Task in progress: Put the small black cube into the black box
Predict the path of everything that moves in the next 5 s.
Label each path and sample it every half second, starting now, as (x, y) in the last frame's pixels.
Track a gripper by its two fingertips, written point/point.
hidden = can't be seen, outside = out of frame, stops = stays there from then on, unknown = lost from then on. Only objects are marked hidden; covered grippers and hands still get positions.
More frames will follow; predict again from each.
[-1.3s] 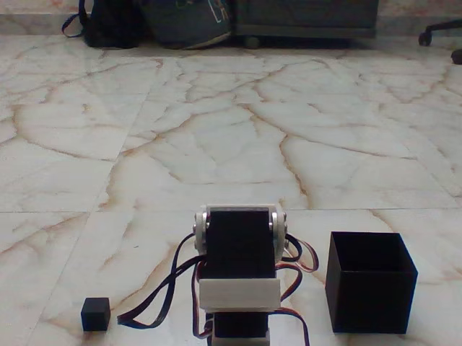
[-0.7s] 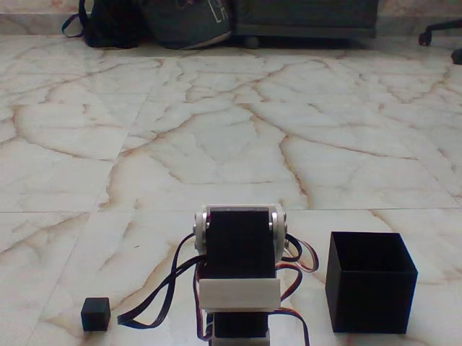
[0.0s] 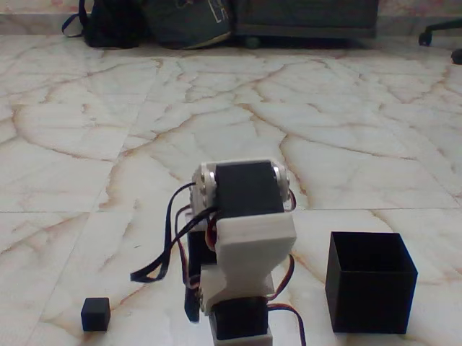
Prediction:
small black cube: (95, 314) (95, 314) (98, 314) (99, 301) (119, 263) (243, 220) (368, 216) hidden hidden hidden hidden
gripper: (221, 329)/(221, 335) (132, 300)/(129, 307) (114, 327)/(111, 334) (106, 335)/(104, 340) (124, 273)/(123, 276) (250, 226)/(249, 228) (394, 222)/(393, 225) (380, 218)/(378, 222) (307, 213)/(305, 217) (260, 266)/(258, 272) outside

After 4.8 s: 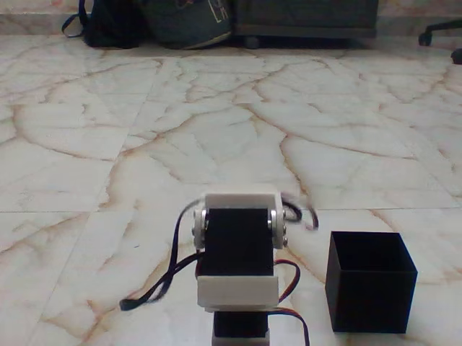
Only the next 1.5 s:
gripper: (246, 321)/(245, 328) outside stops

